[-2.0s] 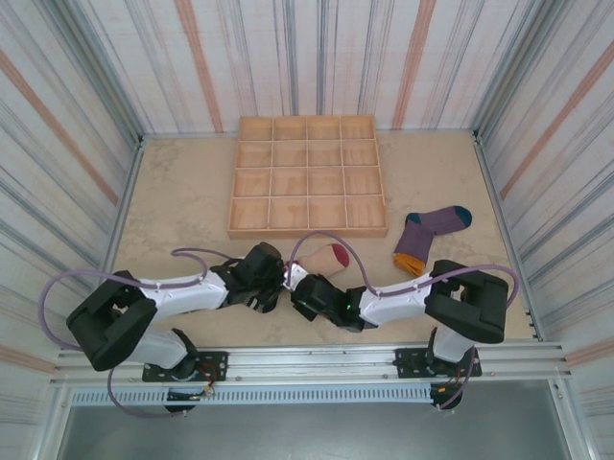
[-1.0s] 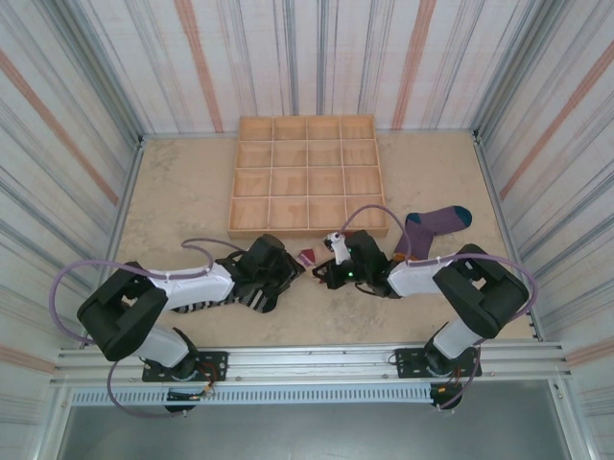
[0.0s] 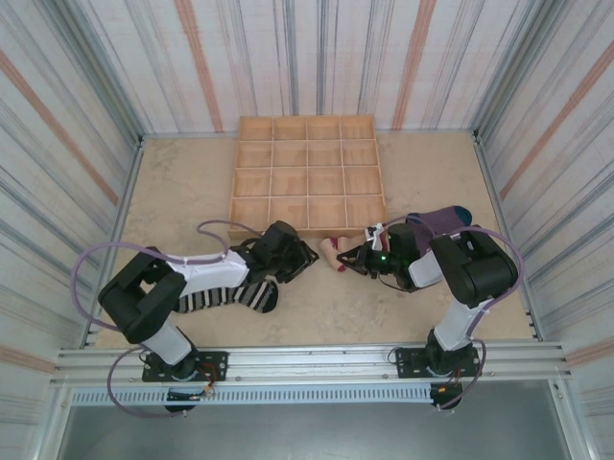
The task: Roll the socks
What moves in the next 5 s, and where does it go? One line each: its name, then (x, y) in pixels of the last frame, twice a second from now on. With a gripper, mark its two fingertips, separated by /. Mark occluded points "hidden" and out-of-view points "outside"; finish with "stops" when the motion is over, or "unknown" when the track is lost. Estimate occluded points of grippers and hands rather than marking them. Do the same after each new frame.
beige sock with red toe and heel: (343, 252) (343, 253) (343, 254) (322, 263) (318, 265) (316, 262) (316, 260) (318, 257) (324, 256) (328, 255) (330, 255)
robot's left gripper: (303, 268)/(317, 257) (323, 258)/(335, 249) (328, 255)/(330, 253) (296, 275)/(298, 273) (289, 283)/(292, 281) (286, 283)/(289, 281) (281, 286)/(293, 273) (278, 284)/(291, 271) (292, 271)/(305, 262) (304, 265)/(314, 258) (309, 258)/(311, 257)
robot's right gripper: (339, 258)/(340, 259) (339, 258)/(340, 259) (334, 258)/(341, 262) (307, 287)/(323, 276) (298, 297)/(311, 282) (299, 289)/(301, 286) (310, 278)/(311, 277) (316, 272)/(318, 272) (320, 270)/(322, 271) (323, 268)/(324, 269) (327, 267)/(336, 271)

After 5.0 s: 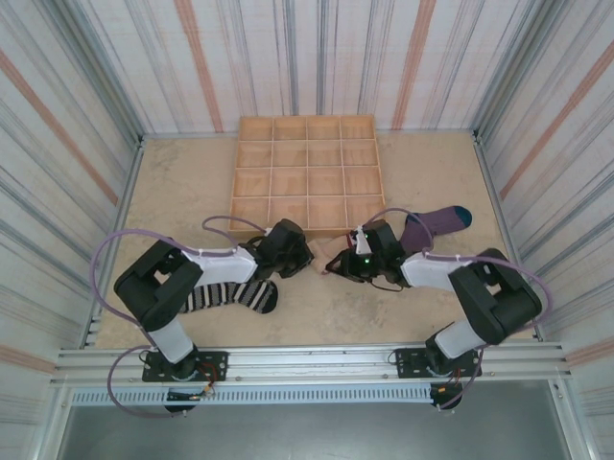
beige sock with red toe and heel: (330, 255) (321, 259) (321, 264) (326, 261) (332, 260) (342, 263) (352, 266) (356, 266) (361, 266) (336, 267) (315, 274)
robot's left gripper: (310, 258)/(311, 257) (299, 268)/(300, 267) (297, 274)/(299, 273) (293, 276)/(304, 268) (293, 274)/(310, 259) (304, 272)/(319, 261) (318, 270)/(332, 260) (335, 269)/(349, 262) (351, 264)/(352, 264) (323, 263)/(325, 262) (297, 275)/(299, 273)
robot's right gripper: (327, 267)/(336, 271) (311, 280)/(328, 269) (303, 286)/(318, 273) (310, 274)/(311, 274) (327, 267)/(328, 267) (339, 269)/(340, 270) (353, 273)/(354, 274) (359, 274)/(360, 275) (360, 273)/(361, 274) (343, 267)/(357, 270) (309, 287)/(326, 276)

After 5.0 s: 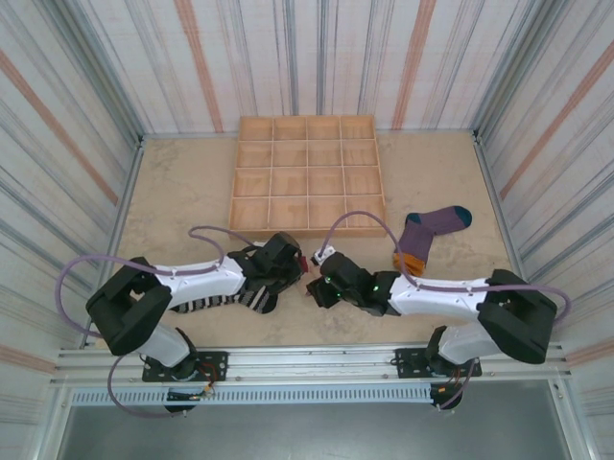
beige sock with red toe and heel: (315, 274) (309, 275) (315, 272) (331, 267) (333, 270) (335, 273) (336, 274) (336, 273) (334, 272) (328, 272) (326, 272)
robot's left gripper: (297, 275)/(299, 273) (296, 275)/(299, 273) (292, 278)/(300, 270) (291, 278)/(304, 267) (315, 276)/(327, 268) (325, 272)/(326, 271) (324, 269)/(325, 269) (328, 271)/(329, 270) (327, 270)/(329, 270) (317, 271)/(319, 270) (315, 273)/(317, 272)
robot's right gripper: (309, 287)/(326, 276) (299, 288)/(314, 277) (307, 283)/(309, 281) (328, 276)/(330, 276) (330, 279)/(331, 280) (330, 274)/(338, 278) (350, 270)/(358, 273) (346, 280)/(348, 281) (342, 271)/(342, 271) (340, 267)/(350, 269) (322, 281)/(339, 276)

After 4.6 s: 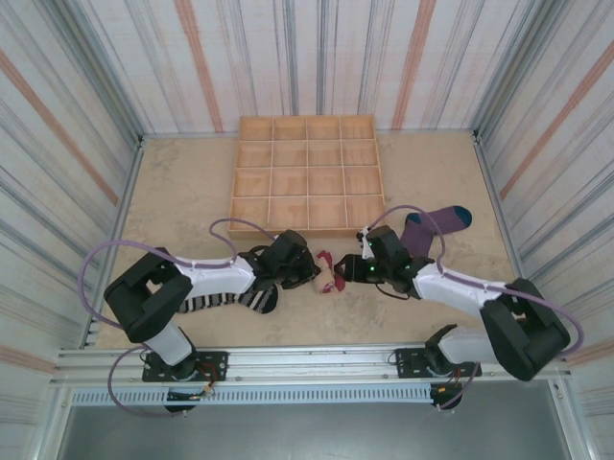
beige sock with red toe and heel: (327, 272) (326, 272) (326, 271) (330, 269) (333, 268) (339, 267) (343, 268) (346, 252) (358, 215) (360, 209) (360, 210)
robot's left gripper: (316, 272)/(318, 271) (315, 273)/(317, 272) (315, 271)/(317, 270) (309, 275)/(322, 267) (323, 272)/(328, 269) (330, 270)/(333, 269) (333, 271)/(336, 270) (320, 270)/(339, 265) (295, 259)/(317, 254) (279, 280)/(302, 274) (283, 281)/(305, 275)
robot's right gripper: (335, 268)/(350, 270) (321, 283)/(337, 278) (326, 278)/(328, 278) (335, 277)/(337, 277) (336, 277)/(337, 277) (342, 268)/(357, 274) (339, 268)/(348, 271) (349, 264)/(351, 265) (365, 211)/(367, 211) (360, 209)/(362, 210) (357, 212)/(363, 214)

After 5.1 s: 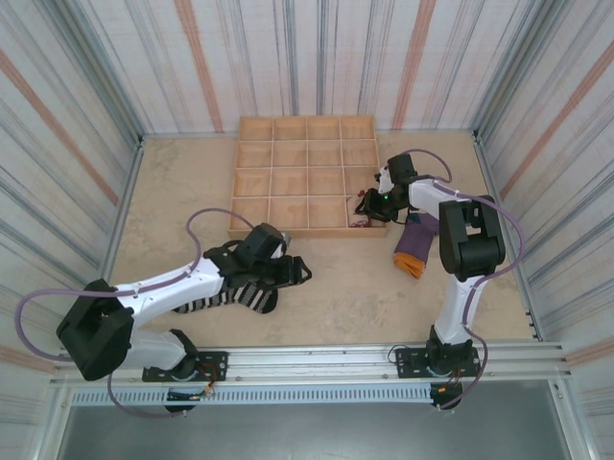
purple sock with orange cuff: (427, 235) (427, 235) (427, 235) (427, 235) (417, 239) (397, 249) (369, 269) stops
robot's left gripper: (288, 280)/(310, 276) (321, 274)/(343, 270) (366, 274)/(386, 265) (391, 268)/(407, 254) (400, 263)/(402, 261) (359, 279)/(360, 278) (331, 297)/(332, 295) (318, 304)/(328, 295) (321, 305)/(325, 301) (324, 301)/(324, 301) (323, 299)/(323, 299)
robot's right gripper: (356, 211)/(366, 215) (355, 192)/(382, 200) (388, 210)/(420, 221) (400, 232)/(433, 245) (407, 239)/(439, 254) (381, 259)/(409, 265) (352, 289)/(367, 286) (341, 293)/(352, 290) (344, 297)/(354, 294) (335, 317)/(346, 308) (327, 315)/(335, 307)

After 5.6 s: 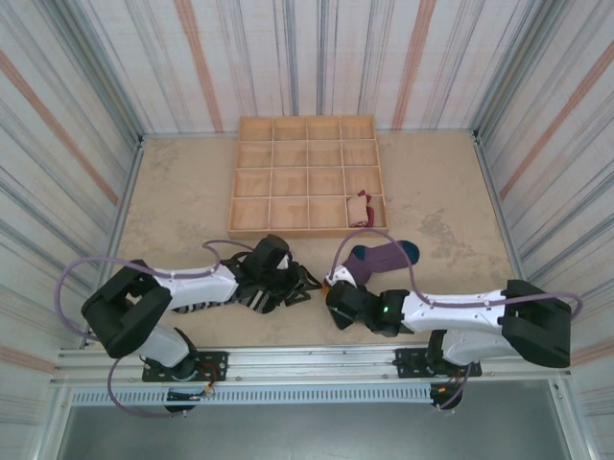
purple sock with orange cuff: (366, 267) (366, 267) (366, 266) (366, 266) (367, 265) (364, 264) (358, 267) (352, 270) (345, 273) (355, 270) (363, 267)
robot's left gripper: (310, 296)/(320, 287) (312, 289)/(321, 283) (313, 289)/(320, 285) (316, 284)/(325, 279) (322, 282)/(328, 279) (320, 276)/(322, 275) (311, 287)/(313, 286) (304, 293)/(306, 291) (299, 293)/(303, 290) (289, 290)/(303, 280) (288, 289)/(301, 280)
robot's right gripper: (335, 300)/(335, 300) (337, 299)/(337, 299) (335, 294)/(336, 294) (334, 291)/(334, 291) (333, 289)/(333, 289) (331, 288)/(342, 286) (316, 308)/(331, 291) (303, 308)/(313, 293) (311, 297)/(312, 296) (322, 293)/(323, 292) (327, 291)/(328, 290)

